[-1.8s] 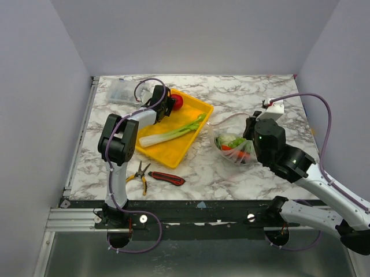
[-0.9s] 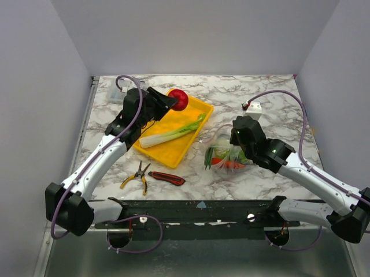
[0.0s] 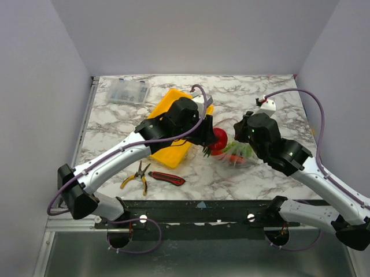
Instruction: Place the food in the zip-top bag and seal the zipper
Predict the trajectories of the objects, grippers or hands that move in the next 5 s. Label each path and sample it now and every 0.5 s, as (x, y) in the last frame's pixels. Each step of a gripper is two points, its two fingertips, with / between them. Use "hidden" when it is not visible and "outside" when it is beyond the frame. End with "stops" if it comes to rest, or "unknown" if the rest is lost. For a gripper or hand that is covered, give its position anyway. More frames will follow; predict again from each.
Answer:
red tomato: (216, 139) (224, 147) (224, 146) (225, 145) (228, 143) (231, 142) (232, 145) (234, 147) stops
clear zip-top bag of vegetables: (233, 147) (234, 148) (233, 147) (232, 146) (232, 145) (232, 145) (230, 148) (228, 150) (226, 152) (221, 151) (219, 151)
robot's left gripper: (208, 136)/(215, 139) (201, 128)/(218, 136) (191, 143)/(201, 146) (199, 138)/(211, 140) (205, 140)/(208, 141) (209, 135)/(209, 135) (209, 133)/(209, 133) (211, 131)/(211, 131) stops
robot's right gripper: (236, 124)/(236, 124) (237, 125)/(237, 125) (239, 126)/(239, 126) (240, 127)/(240, 127) (240, 127)/(240, 127) (249, 119)/(249, 119) (229, 116)/(240, 114) (207, 124)/(218, 115) (211, 136)/(215, 132) (212, 132)/(222, 124) (211, 134)/(220, 128)

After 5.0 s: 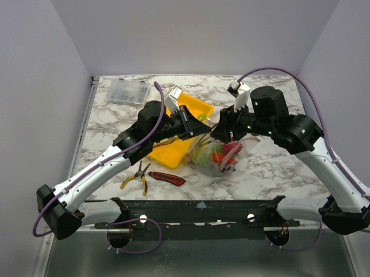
robot's left gripper: (211, 129)/(211, 129) (210, 129)/(210, 129) (209, 130)/(209, 130) (194, 130)/(199, 130) (182, 137)/(189, 146) (195, 130)/(197, 144) (201, 136)/(201, 136) stops
robot's right gripper: (211, 134)/(220, 128) (211, 128)/(221, 125) (217, 132)/(217, 132) (219, 140)/(219, 140) (218, 139)/(218, 139) (217, 140)/(217, 140) (217, 141)/(218, 141) (215, 140)/(224, 138) (208, 124)/(219, 117) (186, 132)/(190, 125) (192, 130)/(194, 127)

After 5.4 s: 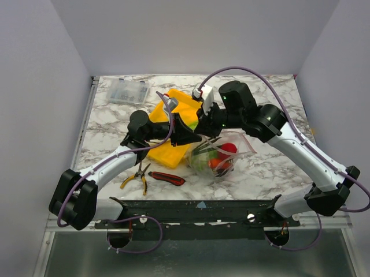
red tomato: (228, 152) (227, 151) (225, 151) (224, 151) (224, 152) (224, 152) (224, 153) (223, 156) stops
clear zip-top bag of vegetables: (217, 154) (217, 154) (215, 154) (213, 154) (212, 155) (211, 155) (210, 156) stops
robot's left gripper: (201, 137)/(201, 137) (202, 137)/(202, 137) (195, 135)/(195, 135) stops
robot's right gripper: (195, 130)/(195, 130) (196, 132)/(196, 131) (207, 136)/(207, 136) (211, 139)/(216, 135) (215, 136)/(226, 135) (216, 139)/(224, 141) (218, 139)/(223, 140) (217, 145)/(223, 146) (216, 144)/(224, 144) (217, 145)/(225, 146) (217, 149)/(221, 149)

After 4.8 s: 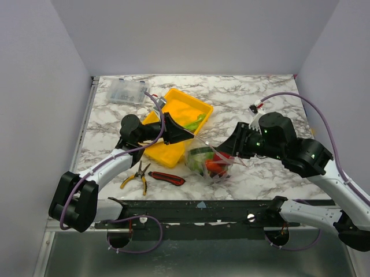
red tomato: (223, 158) (223, 157) (219, 154) (213, 151) stops
clear zip-top bag of vegetables: (210, 158) (210, 158) (206, 156) (199, 153) stops
yellow tray: (173, 128) (173, 128) (171, 126) (166, 124) stops
green and white celery stalk: (172, 133) (172, 133) (170, 131) (166, 129) stops
robot's left gripper: (193, 134)/(193, 134) (193, 134)/(193, 134) (192, 132)/(192, 132) (193, 133)/(193, 133) (192, 133)/(192, 133) (192, 133)/(192, 133) (192, 133)/(192, 133) (191, 134)/(191, 134) (174, 120)/(185, 136) (188, 127)/(192, 145) (192, 133)/(192, 133)
robot's right gripper: (217, 148)/(223, 149) (221, 147)/(221, 147) (227, 156)/(227, 156) (217, 150)/(219, 150) (225, 144)/(232, 144) (197, 138)/(203, 132) (201, 142)/(206, 136) (203, 140)/(203, 140) (198, 138)/(198, 138) (194, 139)/(194, 139) (197, 136)/(197, 136)

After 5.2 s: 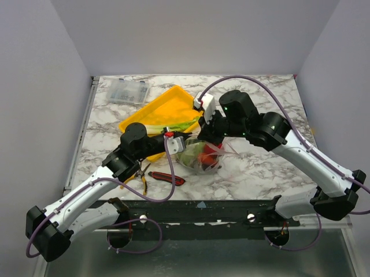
red tomato: (213, 151) (212, 152) (212, 154) (210, 156) (208, 156) (207, 157) (207, 158) (206, 158) (207, 158) (219, 152) (266, 143)
clear zip-top bag of vegetables: (201, 154) (200, 154) (199, 154) (198, 154) (197, 154) (197, 155) (197, 155) (197, 156) (198, 155) (211, 147) (261, 138)
robot's left gripper: (192, 133)/(192, 133) (190, 133)/(190, 133) (185, 131)/(185, 131) (183, 129)/(183, 129) (182, 128)/(182, 128) (183, 132)/(183, 132) (183, 133)/(183, 133) (182, 133)/(182, 133) (182, 133)/(182, 133) (172, 117)/(185, 137) (166, 112)/(182, 131)
robot's right gripper: (200, 135)/(200, 135) (217, 144)/(217, 144) (228, 153)/(228, 153) (231, 153)/(231, 153) (237, 158)/(246, 152) (198, 142)/(209, 136) (190, 137)/(195, 134) (191, 135)/(192, 135) (188, 140)/(193, 137) (214, 125)/(214, 125) (288, 105)/(288, 105)

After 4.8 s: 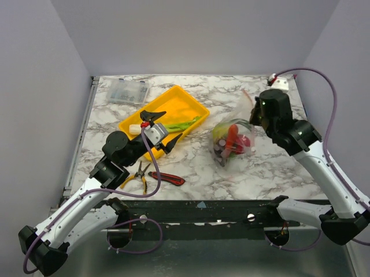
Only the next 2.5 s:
red tomato: (241, 144) (295, 142) (272, 149) (254, 151) stops
clear zip-top bag of vegetables: (233, 135) (294, 141) (271, 152) (261, 146) stops
robot's left gripper: (167, 113)/(182, 132) (166, 112)/(182, 131) (164, 108)/(182, 126) (132, 102)/(156, 115) (78, 103)/(107, 114) (74, 104)/(103, 114)
robot's right gripper: (254, 110)/(254, 110) (287, 104)/(287, 104) (247, 124)/(248, 124) (229, 111)/(243, 112) (291, 108)/(310, 108) (322, 114)/(340, 118)

